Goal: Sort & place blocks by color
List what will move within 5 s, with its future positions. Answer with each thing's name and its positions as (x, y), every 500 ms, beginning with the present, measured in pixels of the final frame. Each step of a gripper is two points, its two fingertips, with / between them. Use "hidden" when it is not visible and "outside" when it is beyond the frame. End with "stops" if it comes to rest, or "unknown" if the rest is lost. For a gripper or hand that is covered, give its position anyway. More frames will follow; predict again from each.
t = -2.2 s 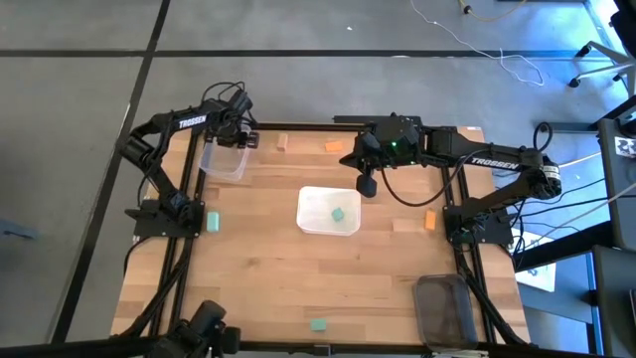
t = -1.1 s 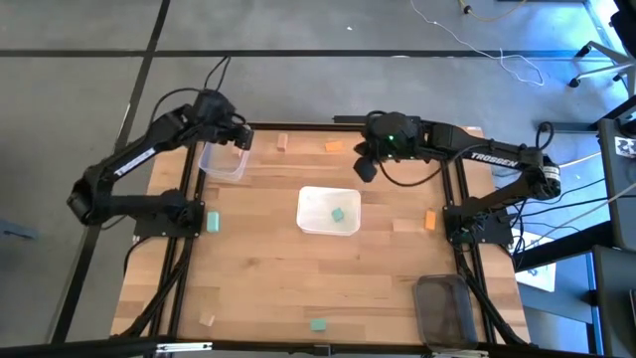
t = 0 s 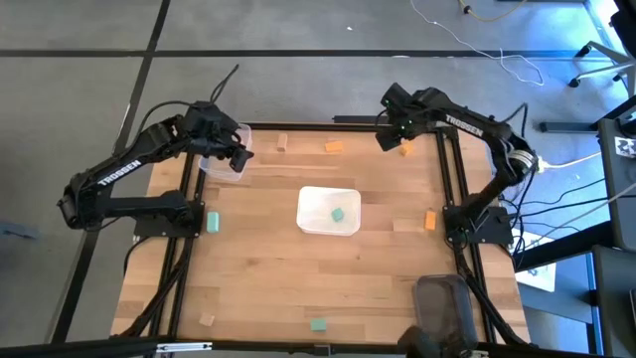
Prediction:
robot's left gripper: (246, 148)/(253, 154) (246, 148)/(254, 154) (246, 148)/(253, 154) (246, 148)/(254, 154) (246, 149)/(253, 155) (241, 154)/(248, 161) (241, 159)/(247, 167) (244, 163)/(248, 172) (245, 161)/(249, 170) stops
robot's right gripper: (395, 143)/(407, 137) (405, 151)/(416, 144) (402, 152)/(411, 145) (403, 155)/(410, 149) (398, 149)/(404, 145) (389, 158)/(394, 152) (375, 197)/(381, 191) (417, 253)/(426, 249) (423, 286)/(433, 286) (417, 290)/(426, 290) (416, 296)/(431, 295)

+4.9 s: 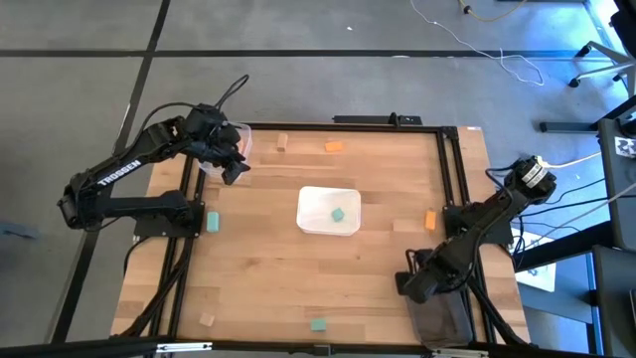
robot's left gripper: (246, 160)/(250, 168) (236, 170)/(242, 177) (198, 194)/(209, 197) (213, 209)/(224, 211) (212, 217)/(225, 217) (227, 230)/(239, 231) (222, 232)/(235, 232) (211, 225)/(224, 224) (202, 225)/(215, 222) (201, 225)/(213, 222) (211, 227)/(223, 225)
robot's right gripper: (417, 294)/(432, 293) (414, 278)/(429, 277) (396, 231)/(410, 227) (393, 201)/(407, 193) (391, 192)/(404, 184) (389, 191)/(402, 182) (388, 192)/(401, 182) (382, 193)/(393, 182) (375, 194)/(386, 182) stops

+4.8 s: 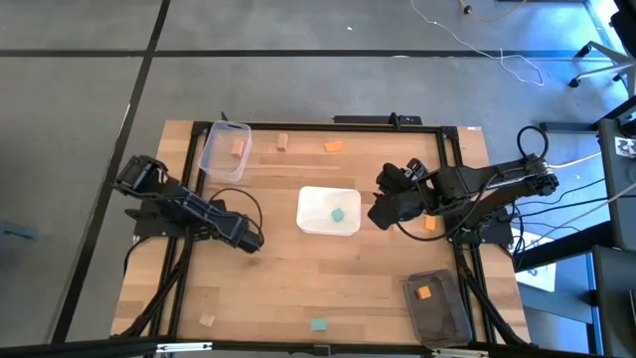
robot's left gripper: (206, 227)/(218, 225) (212, 225)/(223, 225) (223, 227)/(231, 229) (257, 228)/(264, 233) (290, 206)/(294, 213) (311, 209)/(314, 216) (314, 213)/(317, 221) (314, 210)/(318, 218) (292, 211)/(297, 221) (264, 213)/(269, 224) (256, 209)/(260, 221)
robot's right gripper: (374, 193)/(384, 181) (374, 193)/(384, 181) (374, 194)/(384, 181) (376, 195)/(386, 182) (377, 209)/(384, 194) (365, 220)/(368, 205) (364, 220)/(368, 205) (365, 221)/(368, 205) (368, 235)/(366, 219) (352, 218)/(356, 203) (374, 205)/(385, 196)

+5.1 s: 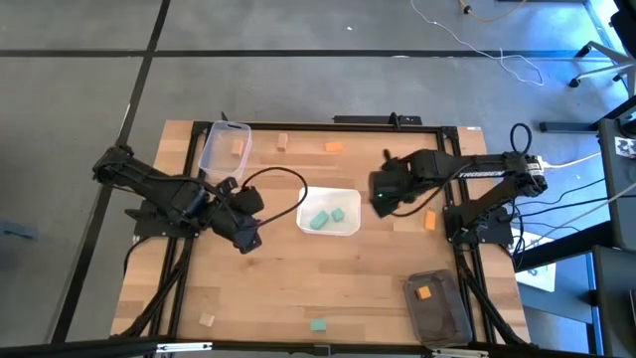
robot's left gripper: (255, 209)/(260, 220) (255, 207)/(260, 218) (256, 202)/(262, 213) (257, 197)/(264, 207) (258, 196)/(264, 206) (261, 192)/(268, 202) (273, 191)/(279, 201) stops
robot's right gripper: (391, 201)/(404, 194) (420, 220)/(433, 213) (421, 217)/(432, 213) (423, 218)/(436, 218) (417, 224)/(427, 218) (439, 228)/(444, 216) (442, 225)/(445, 212) (434, 227)/(440, 215) (418, 225)/(430, 218) (421, 222)/(433, 217) (422, 226)/(434, 221)

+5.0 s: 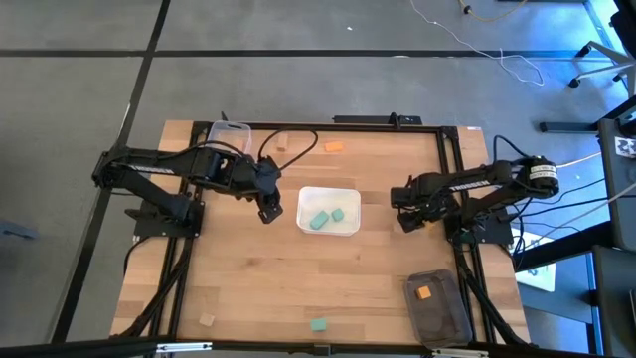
robot's left gripper: (274, 187)/(280, 197) (274, 187)/(280, 197) (274, 187)/(280, 197) (274, 189)/(279, 200) (275, 195)/(278, 206) (276, 199)/(278, 211) (288, 206)/(287, 219) stops
robot's right gripper: (422, 226)/(434, 221) (412, 225)/(424, 219) (412, 223)/(422, 219) (404, 220)/(410, 216) (398, 234)/(404, 229) (431, 284)/(439, 280) (442, 307)/(451, 305) (430, 319)/(438, 317) (430, 324)/(438, 321) stops

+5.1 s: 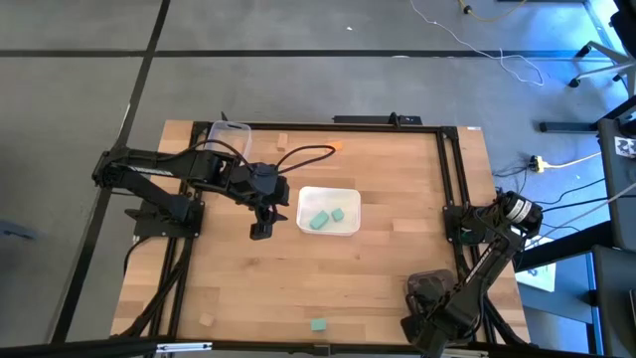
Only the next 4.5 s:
robot's left gripper: (288, 206)/(287, 219) (288, 206)/(287, 219) (288, 206)/(287, 219) (288, 206)/(287, 219) (286, 206)/(285, 219) (279, 218)/(277, 230) (285, 253)/(282, 265) (304, 290)/(302, 304) (314, 313)/(312, 326) (318, 318)/(316, 331)
robot's right gripper: (429, 326)/(437, 323) (429, 327)/(437, 323) (423, 324)/(432, 320) (423, 327)/(440, 319) (419, 318)/(428, 312) (415, 283)/(418, 281) (384, 251)/(387, 247) (389, 230)/(391, 225) (395, 225)/(396, 221) (395, 228)/(396, 223)

